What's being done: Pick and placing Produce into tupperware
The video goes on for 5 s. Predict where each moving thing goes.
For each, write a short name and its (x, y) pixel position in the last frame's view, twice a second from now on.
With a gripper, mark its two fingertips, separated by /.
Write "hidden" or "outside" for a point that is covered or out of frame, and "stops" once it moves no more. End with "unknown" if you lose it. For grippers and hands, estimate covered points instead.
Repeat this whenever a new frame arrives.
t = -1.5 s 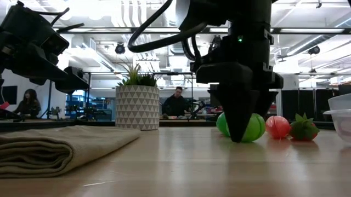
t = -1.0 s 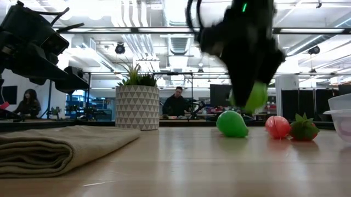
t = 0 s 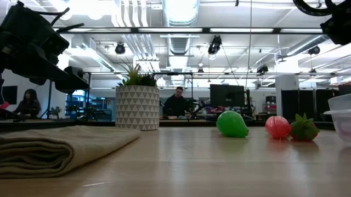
green toy pear: (232, 124) (232, 124) (232, 124) (232, 124) (231, 124) (230, 124) (247, 124) (246, 116) (248, 98) (288, 59) (341, 31)
robot's right gripper: outside (320, 70)/(331, 71) (235, 99)/(250, 99) (224, 133)/(238, 128) (212, 137)/(228, 132) (215, 135)/(227, 131) (232, 135)/(242, 130) (231, 116)/(239, 113) (233, 114)/(241, 112) (272, 58)/(279, 66) outside

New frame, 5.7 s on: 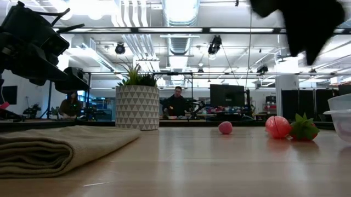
robot's right gripper: (292, 59)/(307, 65) (222, 92)/(239, 94) (217, 124)/(229, 120) (220, 128)/(230, 125) (221, 130)/(229, 127) (225, 132)/(230, 130) (243, 87)/(247, 88) outside outside outside (313, 60)/(327, 64)

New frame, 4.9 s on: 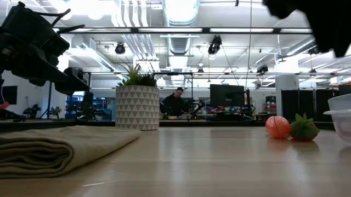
toy strawberry with green leaves: (304, 129) (304, 129) (306, 129) (305, 129) (307, 129) (307, 124) (292, 106) hidden hidden hidden hidden
robot's right gripper: (329, 51)/(343, 55) (303, 107)/(320, 108) (302, 129)/(322, 131) (293, 136)/(312, 136) (295, 137)/(311, 137) (301, 136)/(313, 137) (276, 97)/(287, 102) outside outside outside (293, 90)/(313, 90)

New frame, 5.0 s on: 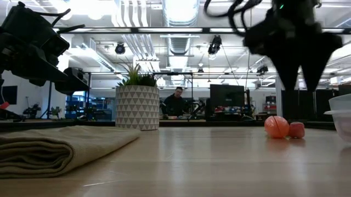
small pinkish-red toy food piece: (296, 130) (297, 130) (297, 130) (297, 131) (292, 122) (278, 89) hidden hidden hidden hidden hidden
orange toy carrot: (277, 127) (277, 127) (276, 127) (275, 127) (272, 127) (265, 126) (257, 126) (267, 126) (273, 127) stops
robot's right gripper: (293, 90)/(313, 90) (293, 116)/(303, 112) (306, 132)/(314, 126) (294, 136)/(301, 132) (297, 136)/(301, 133) (279, 97)/(284, 97) outside outside outside (286, 75)/(286, 75) (286, 101)/(266, 100)

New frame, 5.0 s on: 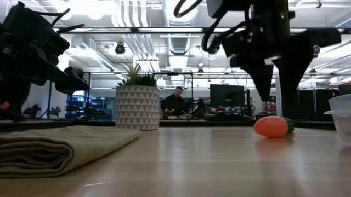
orange toy carrot: (274, 127) (274, 127) (279, 119) (272, 82) hidden hidden hidden hidden hidden hidden hidden
thin yellow toy food piece: (280, 131) (280, 131) hidden (280, 131) (280, 131) (280, 131) (280, 131) (280, 131) (280, 131) (284, 124) (305, 86)
robot's right gripper: (286, 101)/(266, 100) (284, 121)/(265, 117) (292, 134)/(274, 129) (284, 118)/(272, 115) (316, 46)/(321, 54) outside outside (289, 103)/(306, 98) (272, 131)/(286, 127) (275, 136)/(284, 134) (272, 134)/(275, 134)

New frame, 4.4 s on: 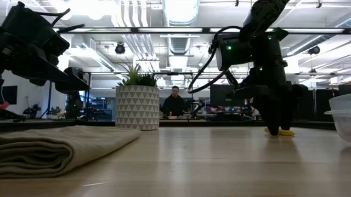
thin yellow toy food piece: (280, 131) (301, 94) (322, 56) hidden hidden hidden hidden hidden hidden hidden hidden
robot's right gripper: (276, 136)/(286, 133) (275, 136)/(278, 135) (270, 84)/(272, 84) outside outside outside/(268, 7) outside outside outside outside (287, 40)/(279, 50)

